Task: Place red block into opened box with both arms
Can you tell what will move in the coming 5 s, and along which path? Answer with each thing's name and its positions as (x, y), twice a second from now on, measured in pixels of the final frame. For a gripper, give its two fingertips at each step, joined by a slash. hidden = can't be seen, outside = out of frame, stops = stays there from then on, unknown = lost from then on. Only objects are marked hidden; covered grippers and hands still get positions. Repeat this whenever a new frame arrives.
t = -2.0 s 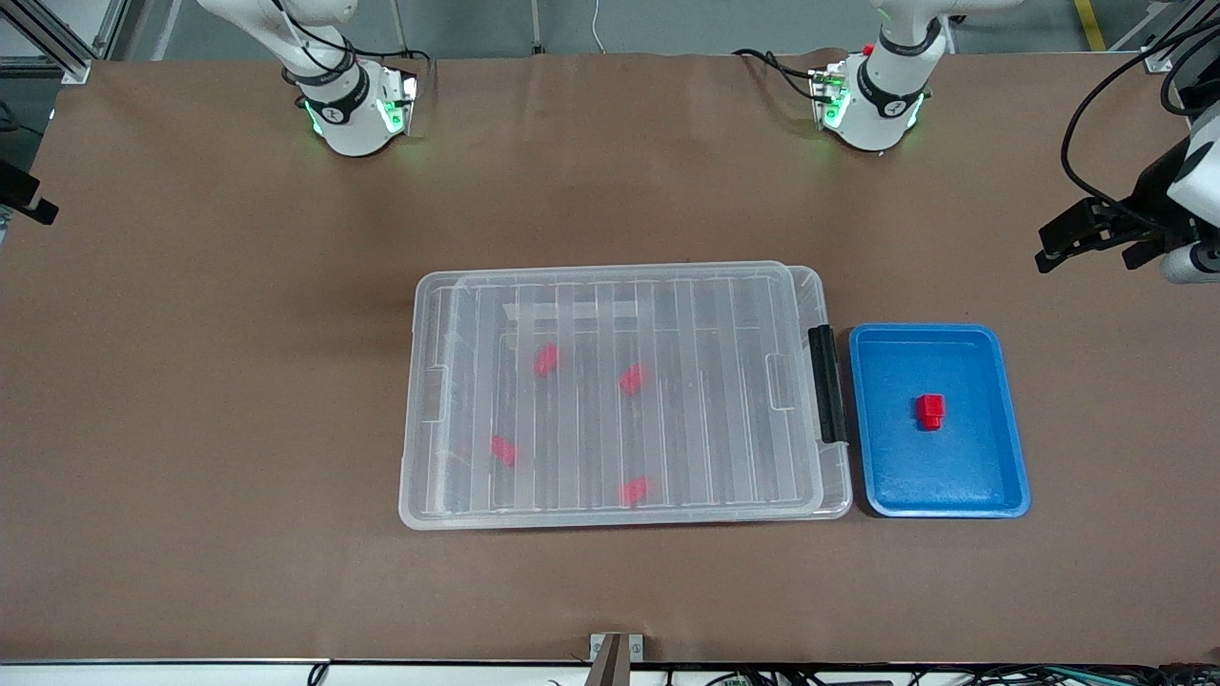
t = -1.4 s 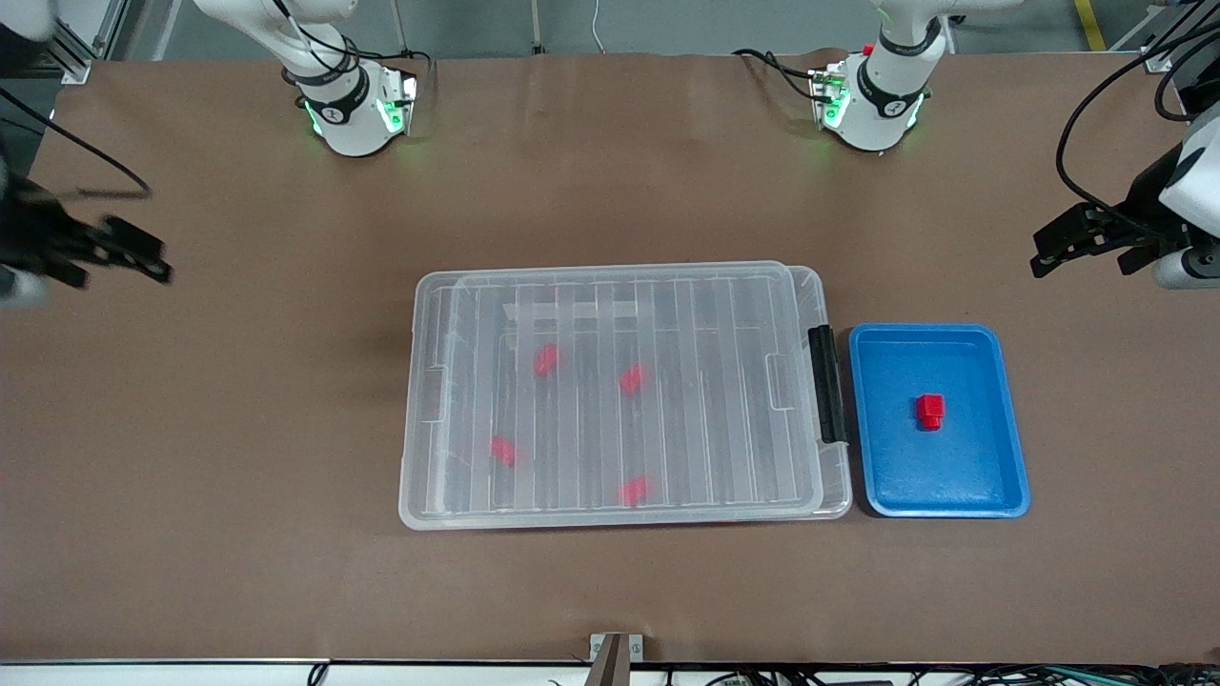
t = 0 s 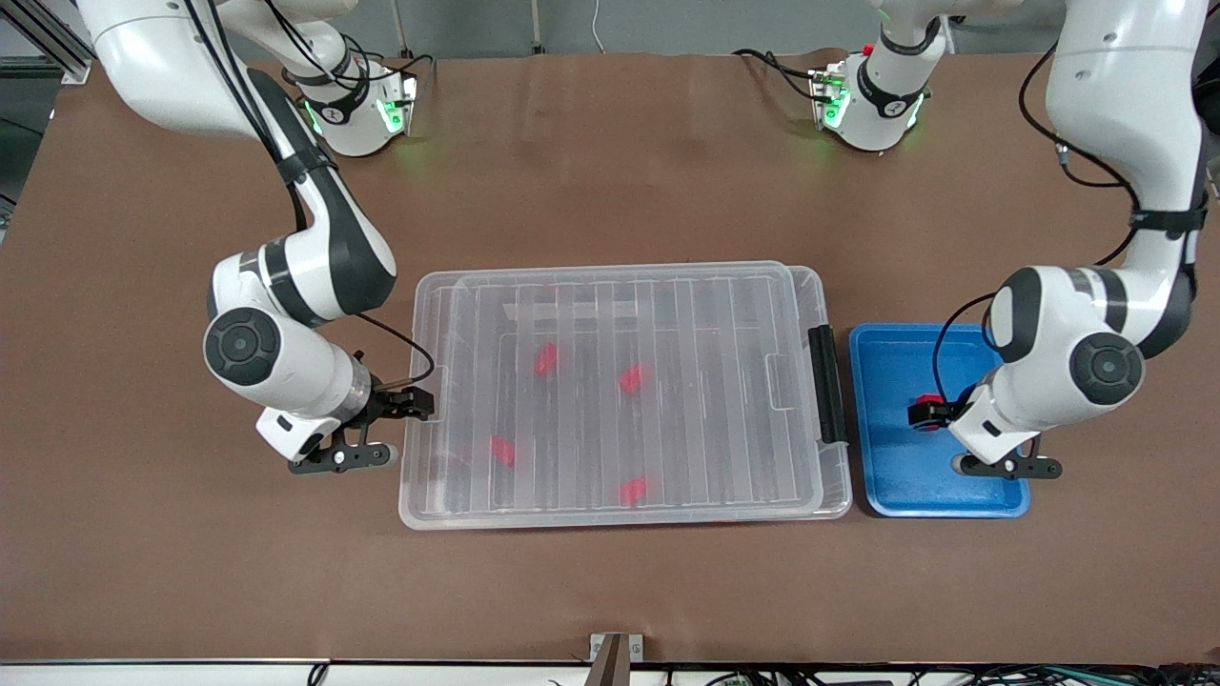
red block: (930, 412) (930, 412) (931, 412) (930, 413) (889, 404) (848, 396) (816, 389) hidden hidden hidden (726, 408)
clear ribbed plastic lid: (608, 393) (603, 393) (563, 393) (517, 394) (502, 394) (487, 394) (475, 394) stops
robot's left gripper: (918, 424)/(975, 426) (896, 416)/(947, 417) (905, 407)/(949, 407) (929, 411)/(948, 411) (951, 413)/(973, 413) (902, 393)/(926, 395) (781, 379)/(803, 380) (730, 395)/(751, 395) (716, 403)/(735, 403) (709, 411)/(753, 411) (758, 392)/(822, 390)
robot's right gripper: (365, 421)/(423, 414) (358, 425)/(416, 418) (315, 429)/(374, 422) (260, 437)/(322, 426) (256, 432)/(317, 419) (219, 437)/(281, 421) (197, 408)/(264, 403) (16, 266)/(94, 280) outside/(69, 245) outside/(72, 245) (1, 259)/(79, 266)

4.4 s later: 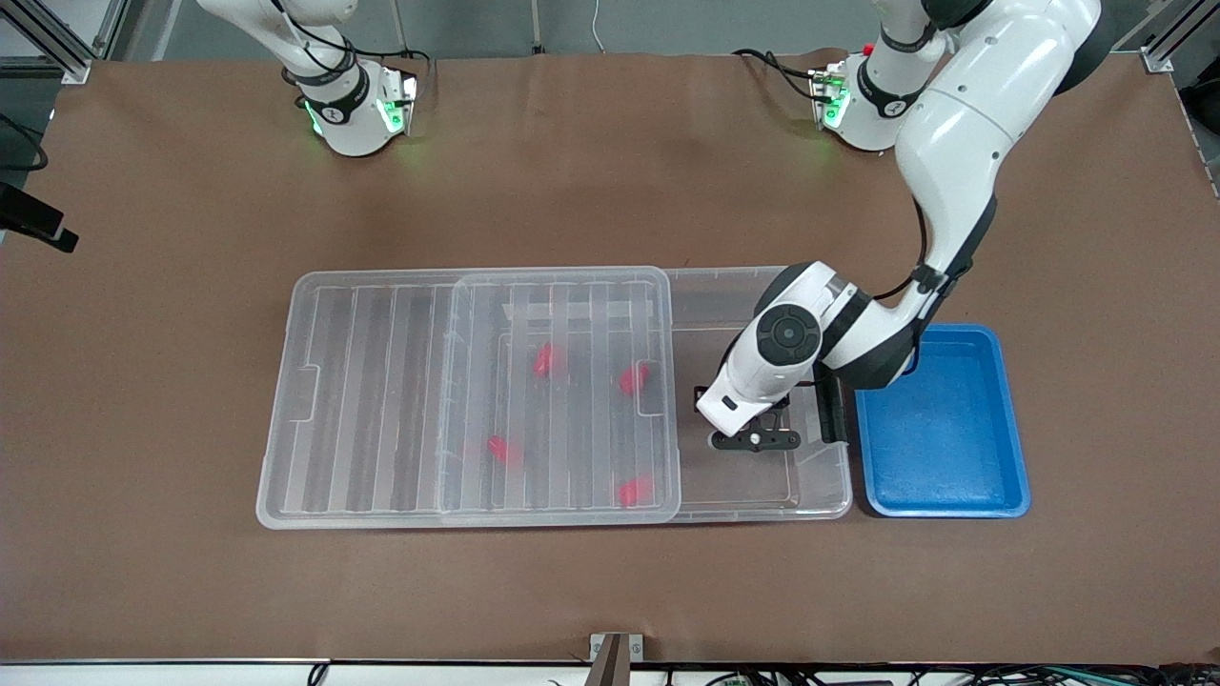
clear ribbed plastic lid: (475, 394) (475, 394) (475, 394) (494, 393) (515, 392) (537, 391) (574, 391) (600, 391) stops
robot's left gripper: (708, 411)/(748, 411) (748, 395)/(811, 393) (911, 343)/(985, 345) (1027, 274)/(1110, 275) (1011, 285)/(1089, 286) (1037, 260)/(1115, 257) (1035, 259)/(1112, 254) (1047, 260)/(1129, 254) stops
robot's right gripper: outside/(72, 245) outside/(75, 257) (123, 377)/(165, 371) (259, 395)/(259, 395) (296, 392)/(297, 392) (342, 388)/(343, 387) (381, 389)/(382, 388) (406, 390)/(407, 390) (410, 392)/(412, 392) (302, 394)/(330, 391) (97, 315)/(167, 319)

